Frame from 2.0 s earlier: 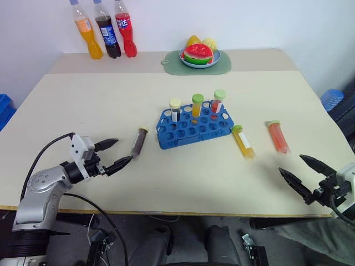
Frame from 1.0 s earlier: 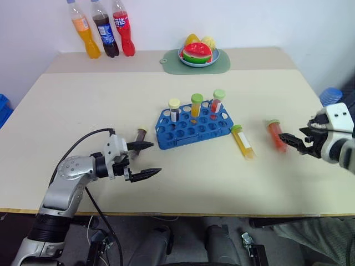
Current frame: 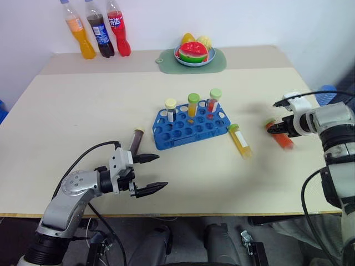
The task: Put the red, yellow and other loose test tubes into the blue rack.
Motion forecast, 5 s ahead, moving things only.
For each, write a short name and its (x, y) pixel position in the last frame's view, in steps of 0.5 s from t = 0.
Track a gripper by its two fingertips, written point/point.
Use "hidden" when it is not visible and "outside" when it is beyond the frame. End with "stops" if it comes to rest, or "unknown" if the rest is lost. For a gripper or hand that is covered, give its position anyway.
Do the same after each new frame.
red test tube with green cap: (280, 134) (243, 105) (221, 104) (217, 106) (217, 109) (219, 114) (222, 117) (221, 117) (219, 117) (214, 116) (210, 116)
yellow test tube with green cap: (240, 141) (239, 140) (237, 140) (236, 140) (236, 140) (238, 140) (242, 141) (242, 140) (222, 128) (194, 111) (187, 111)
left gripper: (160, 156)/(169, 182) (159, 154)/(169, 178) (159, 150)/(169, 175) (159, 150)/(169, 175) (160, 150)/(169, 175) (162, 151)/(171, 176) (163, 153)/(172, 177) (164, 156)/(173, 181) (163, 153)/(172, 177) (162, 149)/(171, 173) (160, 149)/(170, 173)
right gripper: (267, 131)/(274, 126) (233, 102)/(245, 94) (213, 96)/(227, 93) (209, 98)/(222, 95) (210, 114)/(228, 105) (226, 131)/(244, 120) (232, 135)/(248, 128) (232, 141)/(241, 134) (213, 127)/(222, 118) (185, 108)/(197, 101) (178, 107)/(190, 101)

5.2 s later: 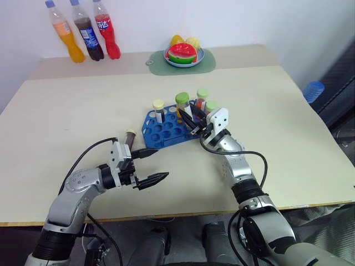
red test tube with green cap: (209, 116) (208, 116) (209, 115) (210, 115) (212, 115) (213, 115) (214, 115) (216, 116) stops
yellow test tube with green cap: (186, 112) (182, 114) (186, 121) (187, 122) (190, 122) (191, 122) (192, 122) (194, 122) stops
dark test tube with cream cap: (128, 144) (127, 144) (127, 145) (127, 145) (128, 145) (129, 146) (129, 142) (145, 128) (168, 119) (176, 122) (174, 125)
left gripper: (159, 150)/(169, 173) (157, 149)/(168, 172) (155, 147)/(168, 169) (131, 127)/(152, 135) (129, 126)/(142, 133) (129, 132)/(137, 139) (128, 132)/(138, 138) (142, 118)/(153, 126) (164, 111)/(176, 117) (172, 115)/(183, 120) (172, 113)/(189, 125)
right gripper: (178, 109)/(189, 103) (174, 111)/(185, 104) (175, 120)/(189, 106) (198, 159)/(209, 136) (211, 169)/(221, 142) (216, 167)/(226, 140) (215, 164)/(226, 139) (217, 162)/(230, 140) (224, 163)/(239, 141) (229, 163)/(244, 141) (229, 161)/(245, 140)

